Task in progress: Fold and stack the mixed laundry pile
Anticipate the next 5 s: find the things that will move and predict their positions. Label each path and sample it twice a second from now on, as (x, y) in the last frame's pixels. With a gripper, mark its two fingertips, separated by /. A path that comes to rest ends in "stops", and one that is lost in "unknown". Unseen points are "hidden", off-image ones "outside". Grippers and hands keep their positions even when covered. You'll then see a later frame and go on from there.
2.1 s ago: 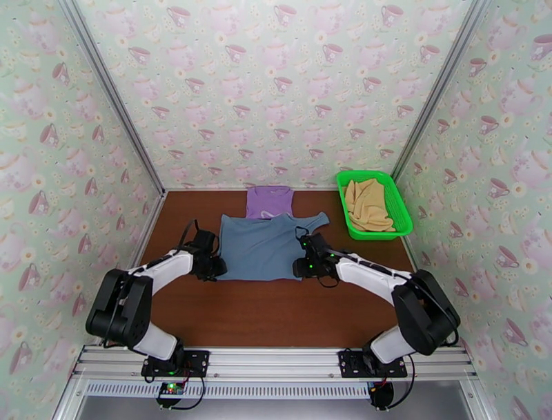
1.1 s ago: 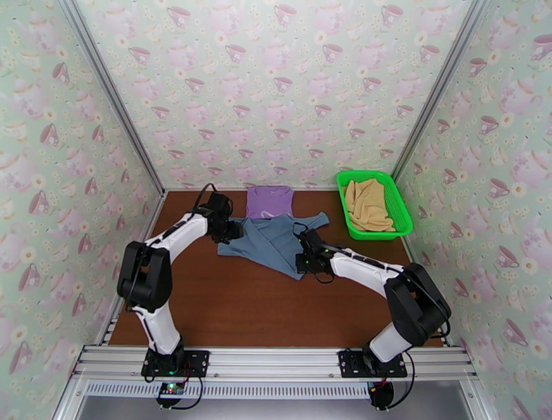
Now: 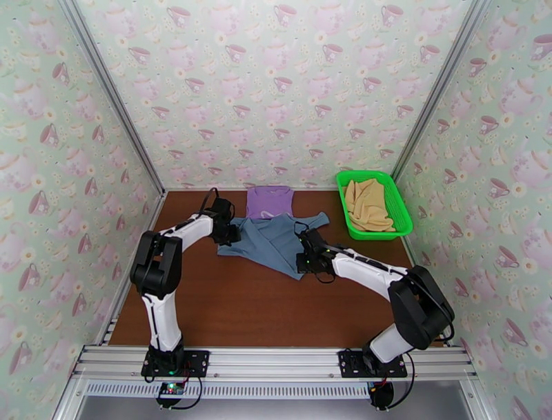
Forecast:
blue tank top: (271, 242) (268, 247) (265, 251) (263, 254) (263, 253) (263, 251) (261, 260) (259, 267) (258, 265) (257, 264) (257, 255)
left gripper: (237, 236)/(237, 238) (230, 256)/(230, 258) (222, 276)/(222, 278) (217, 286)/(217, 288) (216, 281)/(216, 283) (216, 276)/(216, 277) (211, 275)/(211, 277) (205, 274)/(205, 276) (197, 262)/(197, 264) (193, 253)/(193, 255) (190, 235)/(190, 237)
right gripper: (301, 272)/(301, 274) (296, 277)/(296, 279) (290, 282)/(291, 283) (287, 285)/(288, 286) (286, 285)/(287, 287) (285, 286)/(285, 288) (284, 293)/(285, 295) (283, 300)/(284, 302) (288, 302)/(289, 303) (292, 305)/(293, 306) (301, 279)/(302, 281)

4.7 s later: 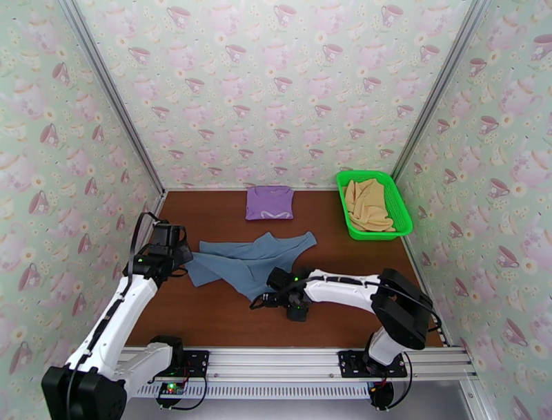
blue tank top: (257, 264) (257, 248) (256, 232) (256, 224) (255, 229) (253, 237) (251, 248) (248, 257) (248, 257) (248, 259) (247, 265)
left gripper: (191, 252)/(191, 254) (188, 223)/(188, 225) (185, 195)/(185, 197) (186, 191)/(186, 194) (193, 226)/(193, 229) (195, 255)/(195, 257) (191, 273)/(192, 275) (188, 288)/(189, 290) (188, 288)/(189, 290) (189, 290)/(190, 292) (188, 295)/(189, 296)
right gripper: (292, 307)/(293, 309) (306, 260)/(307, 262) (320, 213)/(321, 215) (325, 197)/(326, 199) (315, 227)/(316, 229) (308, 254)/(309, 256) (305, 278)/(306, 280) (296, 297)/(297, 299) (270, 299)/(274, 302) (266, 302)/(269, 304) (273, 308)/(275, 310)

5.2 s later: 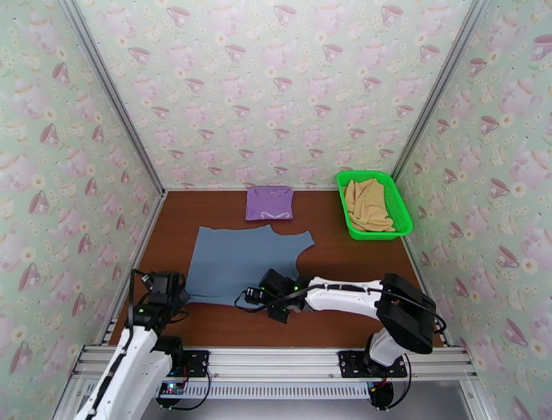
left gripper: (188, 296)/(189, 298) (193, 277)/(194, 278) (192, 264)/(199, 272) (195, 241)/(201, 249) (201, 224)/(207, 227) (204, 226)/(207, 228) (206, 227)/(207, 228) (204, 224)/(205, 226) (202, 227)/(203, 228) (199, 236)/(200, 237) (195, 251)/(196, 253)
right gripper: (276, 310)/(278, 312) (273, 289)/(275, 290) (270, 278)/(277, 283) (268, 252)/(275, 258) (264, 226)/(270, 231) (264, 227)/(269, 231) (265, 229)/(269, 231) (268, 230)/(270, 231) (270, 237)/(272, 238) (271, 244)/(273, 246) (272, 253)/(274, 254)

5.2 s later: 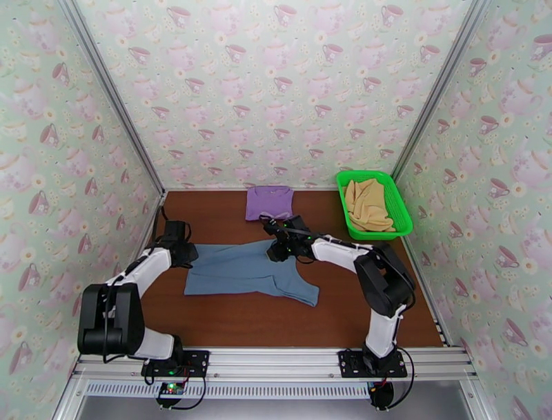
blue tank top: (249, 270) (249, 270) (249, 270) (252, 269) (267, 264) (287, 256) (287, 256) (287, 256) (287, 256) (288, 258) (293, 259)
left gripper: (194, 259)/(195, 261) (194, 256)/(196, 258) (193, 249)/(199, 256) (189, 241)/(195, 249) (191, 239)/(198, 248) (211, 236)/(216, 245) (228, 229)/(233, 237) (228, 235)/(233, 240) (228, 238)/(230, 240) (231, 241)/(232, 243) (253, 240)/(254, 241)
right gripper: (273, 257)/(274, 258) (266, 241)/(267, 243) (272, 256)/(273, 258) (281, 250)/(283, 252) (298, 243)/(300, 245) (293, 246)/(297, 250) (242, 265)/(249, 273) (215, 274)/(223, 282) (219, 276)/(223, 281) (222, 282)/(223, 283) (245, 283)/(246, 285)

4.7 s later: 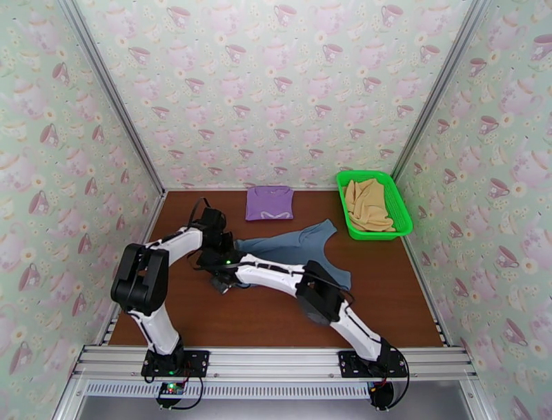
left gripper: (233, 243)/(234, 245) (266, 237)/(267, 239) (284, 235)/(285, 237) (291, 234)/(292, 236) (291, 232)/(292, 238) (277, 241)/(277, 244) (276, 235)/(276, 238) (260, 215)/(261, 218) (263, 217)/(264, 221) (282, 218)/(283, 222) (292, 212)/(292, 217)
right gripper: (222, 284)/(223, 286) (260, 282)/(262, 284) (280, 280)/(281, 282) (286, 280)/(287, 282) (285, 280)/(288, 286) (276, 284)/(277, 286) (270, 279)/(271, 282) (264, 267)/(269, 273) (267, 269)/(273, 275) (262, 274)/(267, 283) (266, 271)/(270, 282)

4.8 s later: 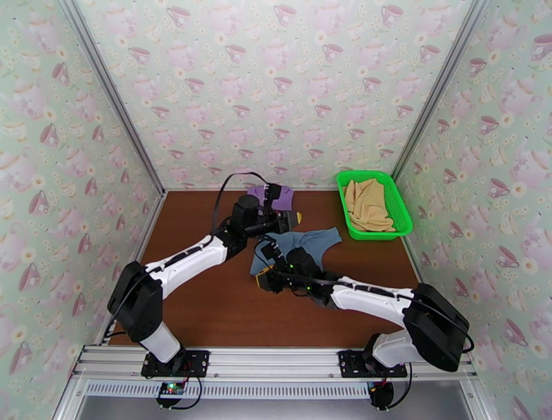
blue tank top: (294, 260) (294, 260) (294, 260) (294, 260) (293, 261) (284, 264) (281, 264) (281, 264) (281, 264) (281, 264) (280, 259)
left gripper: (299, 215)/(299, 220) (280, 207)/(280, 212) (260, 198)/(260, 204) (264, 262)/(264, 267) (268, 266)/(269, 269) (261, 241)/(262, 243) (258, 221)/(258, 227) (249, 231)/(268, 263) (253, 289)/(258, 313) (257, 308)/(257, 319) (261, 302)/(261, 306)
right gripper: (256, 277)/(260, 288) (281, 262)/(285, 272) (305, 247)/(309, 257) (290, 232)/(292, 238) (291, 243)/(292, 246) (284, 255)/(286, 258) (285, 230)/(288, 237) (318, 258)/(323, 268) (325, 279)/(333, 289) (324, 284)/(330, 291) (324, 282)/(326, 285)

